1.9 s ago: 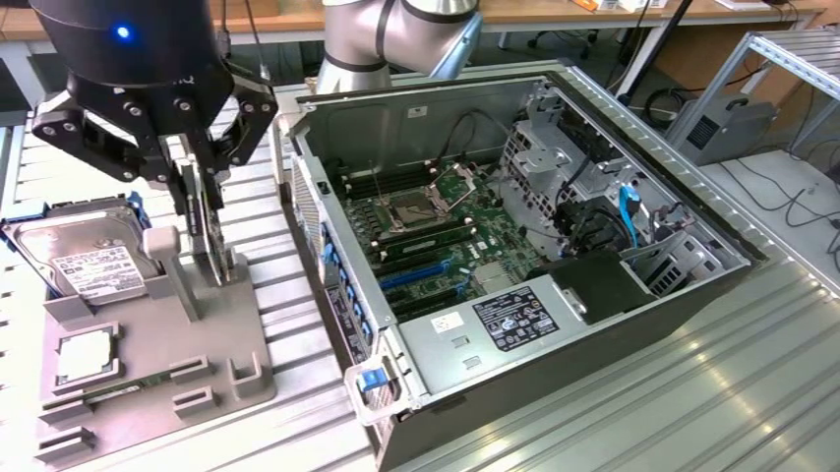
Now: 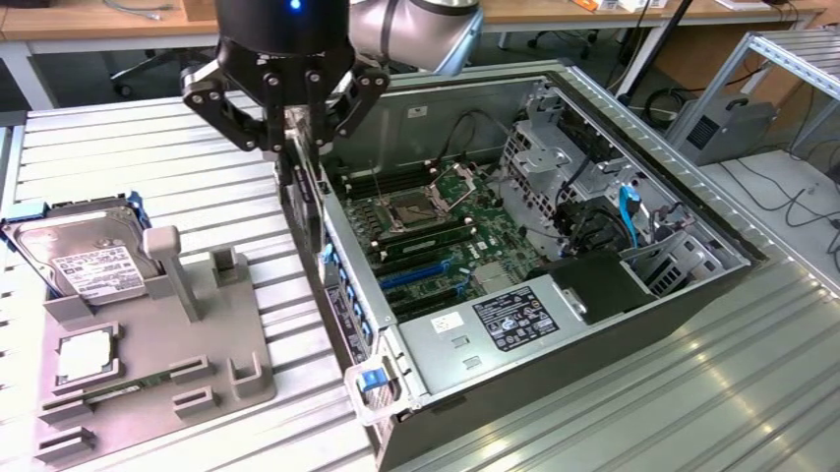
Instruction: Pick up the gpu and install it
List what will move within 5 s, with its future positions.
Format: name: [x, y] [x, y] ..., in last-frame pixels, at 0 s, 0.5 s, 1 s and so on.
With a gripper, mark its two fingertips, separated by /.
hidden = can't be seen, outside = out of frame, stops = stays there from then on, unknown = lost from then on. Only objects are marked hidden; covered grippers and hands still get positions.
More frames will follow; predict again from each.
graphics card: [304, 181] [329, 177] [354, 174] [379, 170] [403, 166] [425, 162] [443, 156] [462, 152] [483, 147] [503, 142] [521, 138]
gripper: [315, 173]/[294, 176] [339, 168]/[319, 171] [361, 164]/[342, 167] [384, 160]/[365, 163] [405, 156]/[387, 159] [429, 151]/[412, 154] [448, 148]/[431, 150] [467, 144]/[451, 147] [499, 138]/[484, 141] [515, 135]/[501, 137] [532, 131]/[518, 134]

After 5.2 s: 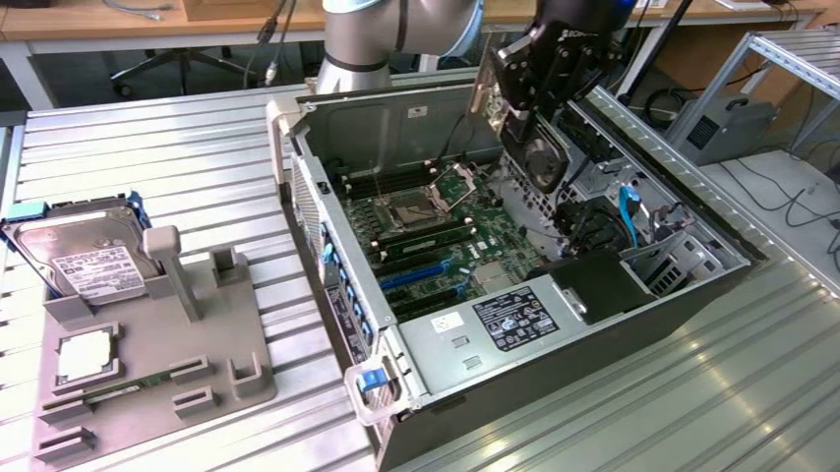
graphics card: [528, 136] [542, 133] [555, 130] [558, 129] [561, 128] [564, 127] [567, 126] [566, 126] [565, 126] [562, 125] [558, 123]
gripper: [537, 130]/[523, 133] [551, 127]/[538, 130] [566, 124]/[553, 127] [574, 123]/[561, 125] stops

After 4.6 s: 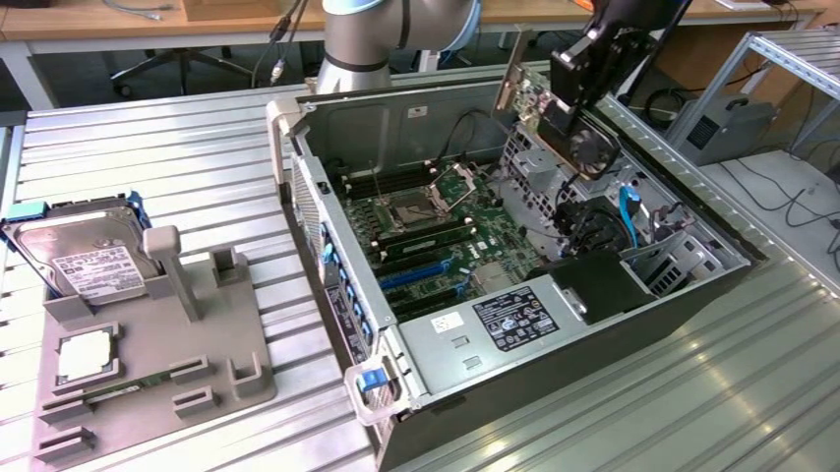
graphics card: [562, 125] [558, 123] [554, 122] [552, 121] [550, 121] stops
gripper: [573, 121]/[562, 126] [571, 120]/[562, 126] [568, 120]/[562, 126] [567, 119]/[561, 126] [565, 118]/[561, 126] [563, 118]/[561, 126] [562, 118]/[561, 127] stops

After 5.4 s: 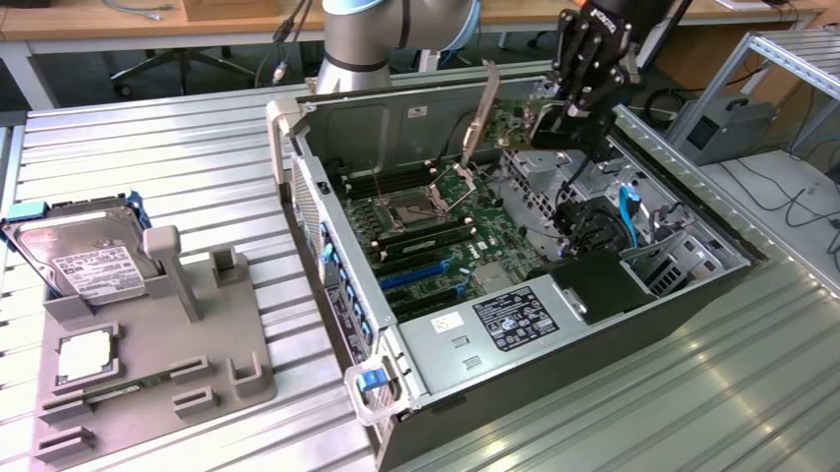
graphics card: [545, 123] [544, 125] [544, 126] [544, 128] [543, 129] [541, 129] [539, 130] [531, 131] [525, 131] stops
gripper: [555, 117]/[561, 127] [554, 117]/[562, 127] [553, 117]/[562, 127] [553, 117]/[562, 127] [553, 117]/[562, 127] [553, 117]/[562, 127] [548, 118]/[557, 128] [541, 119]/[550, 129] [535, 120]/[544, 130] stops

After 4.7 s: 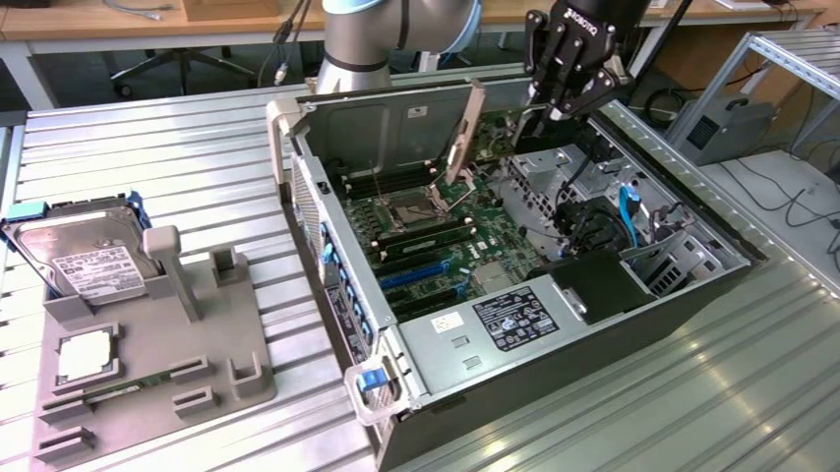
graphics card: [521, 132] [519, 134] [517, 136] [514, 140] [513, 141] [513, 142] [512, 143] [512, 144] [509, 150] stops
gripper: [532, 121]/[542, 131] [531, 123]/[540, 133] [528, 126]/[537, 137] [526, 129]/[535, 139] [526, 129]/[535, 139] [526, 131]/[534, 141] [525, 132]/[534, 143] [524, 134]/[533, 144] [523, 138]/[531, 148] stops

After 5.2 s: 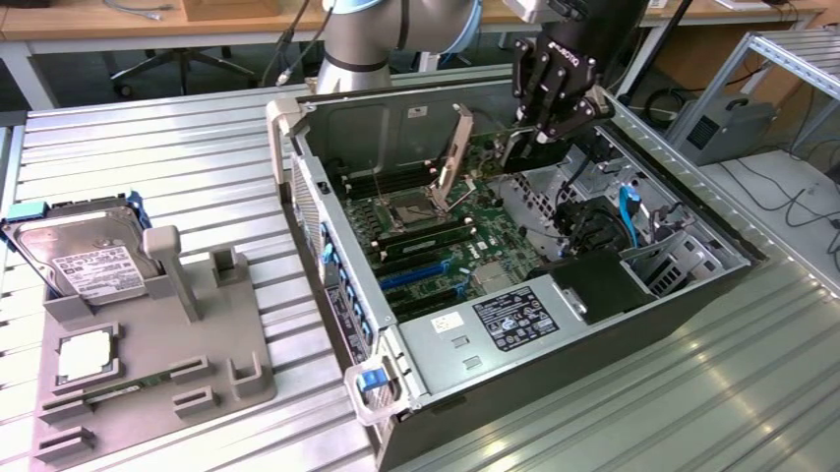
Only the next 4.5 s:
graphics card: [508, 155] [505, 158] [503, 161] [501, 163] [499, 165] [497, 167] [495, 169] [490, 173] [486, 177] [483, 180]
gripper: [521, 142]/[529, 152] [518, 147]/[526, 157] [516, 150]/[524, 160] [515, 150]/[524, 160] [512, 151]/[520, 161] [510, 152]/[518, 162] [508, 156]/[516, 166] [505, 160]/[513, 170] [500, 165]/[508, 175] [495, 171]/[503, 181]

